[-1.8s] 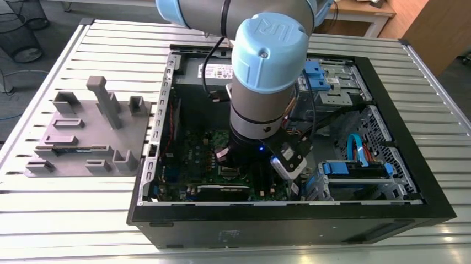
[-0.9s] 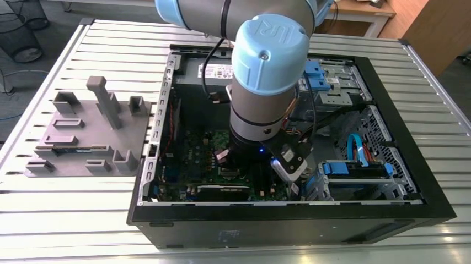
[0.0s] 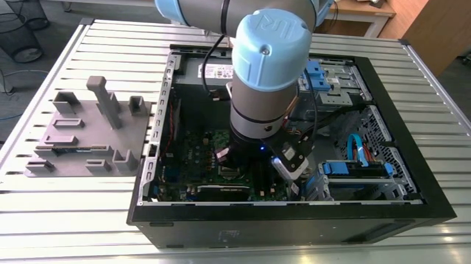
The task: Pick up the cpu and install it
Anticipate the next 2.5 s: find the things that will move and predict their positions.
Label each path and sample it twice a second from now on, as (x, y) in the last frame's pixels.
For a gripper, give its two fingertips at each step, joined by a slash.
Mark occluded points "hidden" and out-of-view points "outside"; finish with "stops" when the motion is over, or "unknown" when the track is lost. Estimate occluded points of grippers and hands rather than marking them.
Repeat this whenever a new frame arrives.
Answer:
gripper: (248, 171)/(248, 171) (249, 169)/(248, 169) (247, 169)/(247, 169) (238, 169)/(238, 169) (236, 167)/(236, 167) (236, 163)/(236, 163)

